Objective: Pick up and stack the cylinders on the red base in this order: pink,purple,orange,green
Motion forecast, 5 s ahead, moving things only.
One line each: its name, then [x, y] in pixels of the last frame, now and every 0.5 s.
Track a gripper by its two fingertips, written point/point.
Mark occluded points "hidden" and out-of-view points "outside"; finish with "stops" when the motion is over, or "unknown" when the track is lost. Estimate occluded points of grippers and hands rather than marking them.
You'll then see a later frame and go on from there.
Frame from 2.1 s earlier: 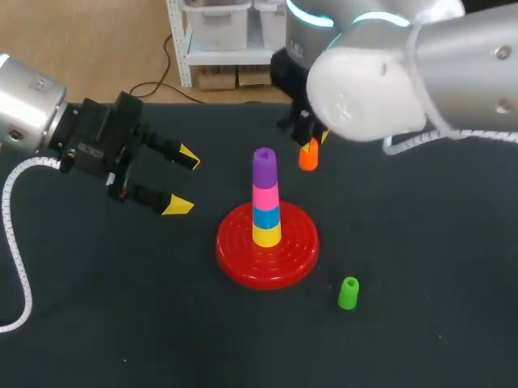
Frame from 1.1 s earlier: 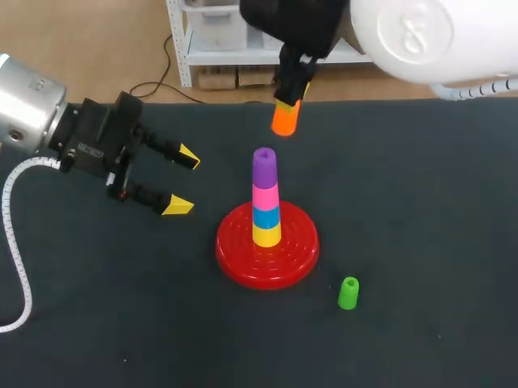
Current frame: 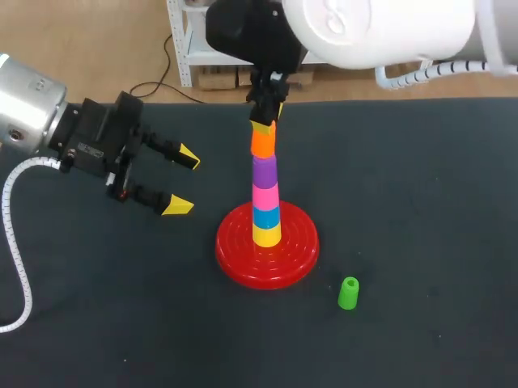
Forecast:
robot's right gripper: [264, 131]/[271, 119] [265, 130]/[271, 118] [266, 131]/[272, 119] [266, 133]/[272, 121] [265, 134]/[271, 122] [265, 137]/[271, 124] [263, 144]/[270, 132] [271, 132]/[290, 101] [320, 182]/[350, 141] [332, 242]/[365, 206] [326, 278]/[363, 246]

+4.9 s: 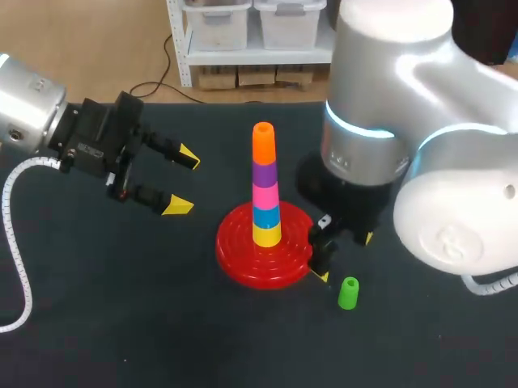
green cylinder: [348, 293] [348, 293] [348, 293] [348, 293] [348, 293] [348, 293] [350, 293] [351, 266] [359, 188] [337, 124] [288, 108]
robot's right gripper: [323, 274]/[359, 241] [333, 286]/[372, 255] [336, 284]/[369, 260] [339, 286]/[365, 267] [344, 285]/[361, 272] [343, 285]/[358, 274] [347, 285]/[357, 277] [343, 265]/[353, 258] [366, 175]/[374, 166] [331, 96]/[337, 84] [269, 92]/[272, 80]

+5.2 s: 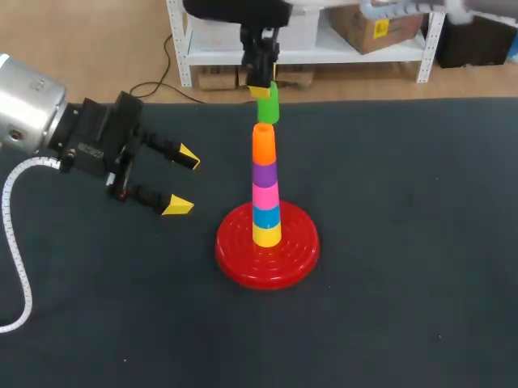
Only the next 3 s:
green cylinder: [268, 102] [261, 107] [263, 114] stops
robot's right gripper: [263, 94]/[266, 82] [256, 99]/[259, 88] [257, 107]/[260, 96] [256, 110]/[259, 98] [257, 108]/[260, 96] [259, 110]/[262, 98] [260, 112]/[264, 101]

